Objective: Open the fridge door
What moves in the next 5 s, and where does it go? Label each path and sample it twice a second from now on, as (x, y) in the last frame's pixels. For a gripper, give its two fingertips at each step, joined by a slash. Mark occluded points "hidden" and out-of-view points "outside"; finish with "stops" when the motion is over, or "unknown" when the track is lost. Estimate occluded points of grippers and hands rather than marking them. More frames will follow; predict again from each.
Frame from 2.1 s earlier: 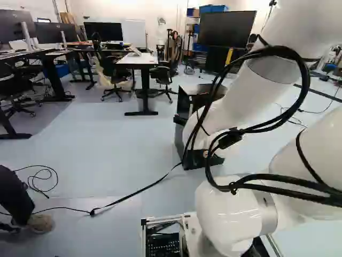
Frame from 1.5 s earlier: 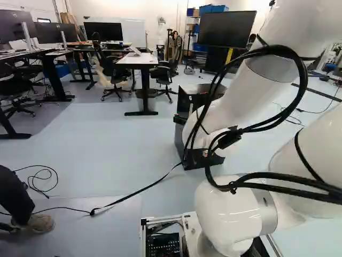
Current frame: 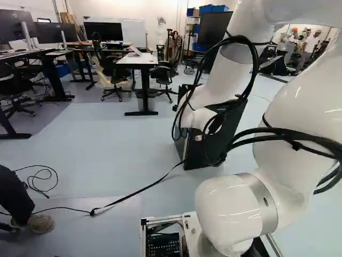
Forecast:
robot gripper: (197, 103)/(218, 100) (194, 99)/(215, 96) (192, 98)/(211, 94) (190, 97)/(208, 93) (191, 99)/(207, 93) (193, 102)/(206, 95) (195, 107)/(206, 98) (197, 111)/(206, 102) (198, 113)/(205, 103) (199, 115)/(204, 104) (199, 116)/(203, 104)

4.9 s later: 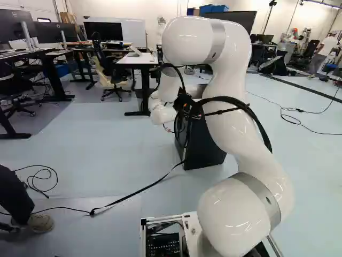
black mini fridge door: (213, 134) (213, 134) (213, 134) (213, 134) (213, 134) (213, 134) (214, 138) (221, 144) (228, 150) (234, 154) (236, 154)
black strap: (141, 191) (141, 191) (141, 191) (141, 191) (141, 191) (141, 191) (141, 191) (145, 193) (148, 196) (152, 202) (153, 204)
robot gripper: (199, 116)/(203, 104) (199, 115)/(203, 104) (199, 113)/(203, 102) (198, 110)/(203, 100) (197, 106)/(201, 96) (198, 104)/(202, 95) (204, 109)/(209, 100) (218, 127)/(224, 116) (232, 146)/(238, 133) (241, 157)/(248, 142) (242, 156)/(249, 141)

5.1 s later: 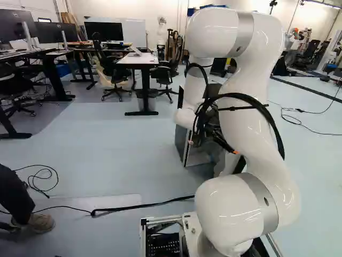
black mini fridge door: (236, 154) (236, 154) (236, 154) (237, 154) (242, 154) (248, 152) (253, 150) stops
black strap: (153, 204) (153, 204) (153, 204) (153, 204) (156, 205) (162, 209) (170, 212) stops
robot gripper: (242, 155)/(249, 141) (241, 151)/(248, 137) (239, 143)/(246, 130) (241, 133)/(248, 122) (251, 128)/(257, 117) (258, 124)/(263, 114) (264, 121)/(268, 111) (264, 121)/(267, 111) (258, 122)/(262, 111) (253, 123)/(257, 112) (246, 127)/(251, 115)

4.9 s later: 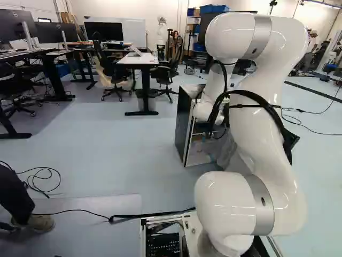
robot gripper: (247, 126)/(252, 115) (243, 130)/(247, 117) (241, 131)/(245, 118) (241, 131)/(245, 117) (243, 128)/(243, 115) (244, 123)/(239, 110) (240, 117)/(229, 105) (234, 114)/(217, 105) (227, 112)/(207, 107) (224, 111)/(201, 109) (223, 111)/(199, 112)

